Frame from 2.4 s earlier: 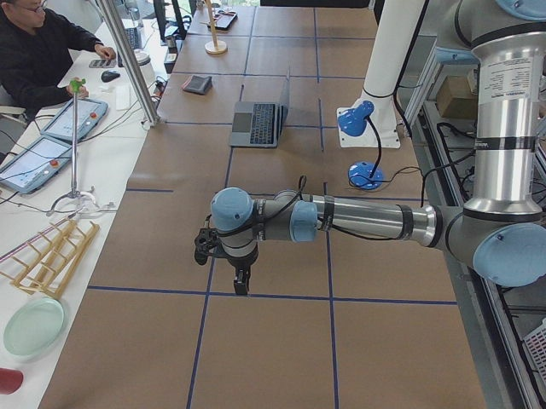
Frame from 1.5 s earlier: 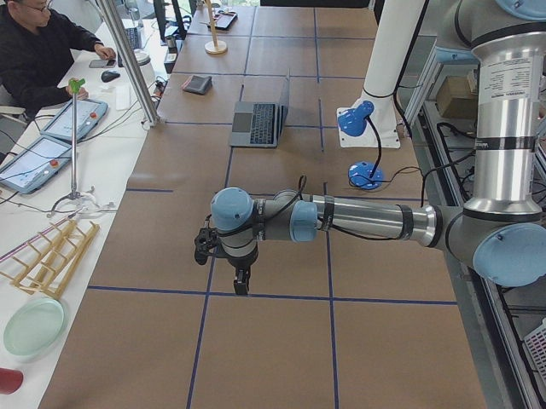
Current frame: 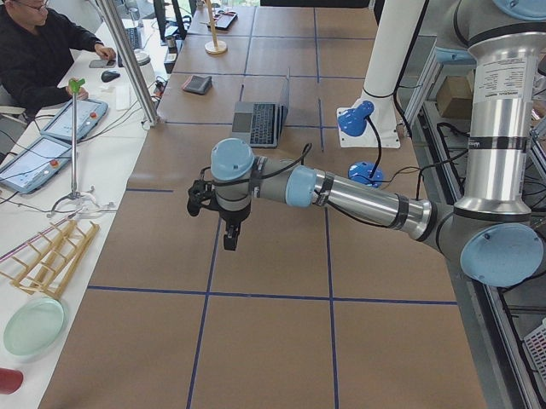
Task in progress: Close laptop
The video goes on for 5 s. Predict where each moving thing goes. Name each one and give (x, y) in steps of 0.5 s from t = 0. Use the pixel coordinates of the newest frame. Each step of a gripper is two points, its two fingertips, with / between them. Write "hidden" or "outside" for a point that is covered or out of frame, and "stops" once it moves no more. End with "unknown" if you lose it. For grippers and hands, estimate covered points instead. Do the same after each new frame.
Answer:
left gripper: (229, 250)/(231, 247) (245, 193)/(247, 190) (261, 136)/(262, 134) (286, 104)/(289, 102) (300, 95)/(304, 94) (306, 95)/(311, 94) (310, 96)/(315, 94) (301, 100)/(306, 98) (289, 102)/(294, 101) (274, 104)/(280, 102) (260, 110)/(265, 108)
right gripper: outside outside outside (281, 30)/(282, 28) (287, 38)/(289, 36) (298, 50)/(300, 49) (306, 62)/(309, 61) (301, 66)/(303, 65) (292, 68)/(294, 67) (279, 68)/(282, 67) (270, 69)/(273, 68)

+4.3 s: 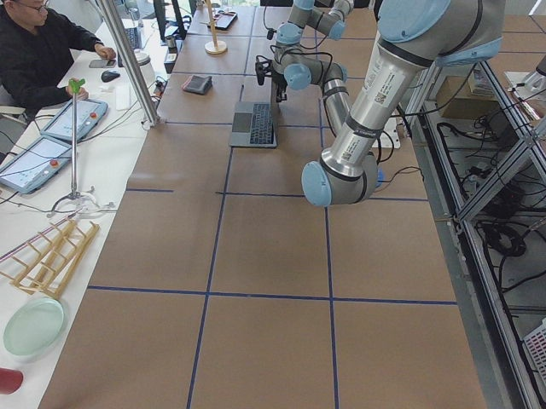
left gripper: (279, 102)/(284, 101) (265, 108)/(270, 106) (253, 114)/(258, 112) (247, 122)/(252, 120) (242, 129)/(246, 128) (238, 135)/(243, 133) (236, 138)/(241, 137) (230, 141)/(234, 140) (223, 176)/(227, 174) (216, 223)/(221, 221) (208, 270)/(215, 268)
right gripper: (282, 68)/(285, 67) (273, 69)/(276, 68) (265, 70)/(267, 69) (257, 73)/(260, 72) (249, 76)/(252, 75) (245, 77)/(247, 76) (243, 75)/(246, 74) (245, 65)/(247, 63) outside outside outside

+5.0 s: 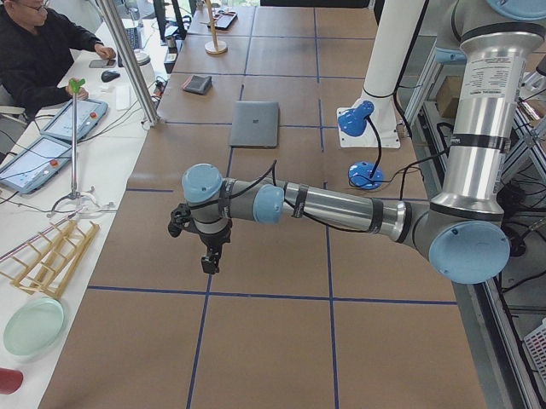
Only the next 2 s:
left gripper: (207, 273)/(214, 272) (221, 292)/(228, 289) (230, 304)/(238, 301) stops

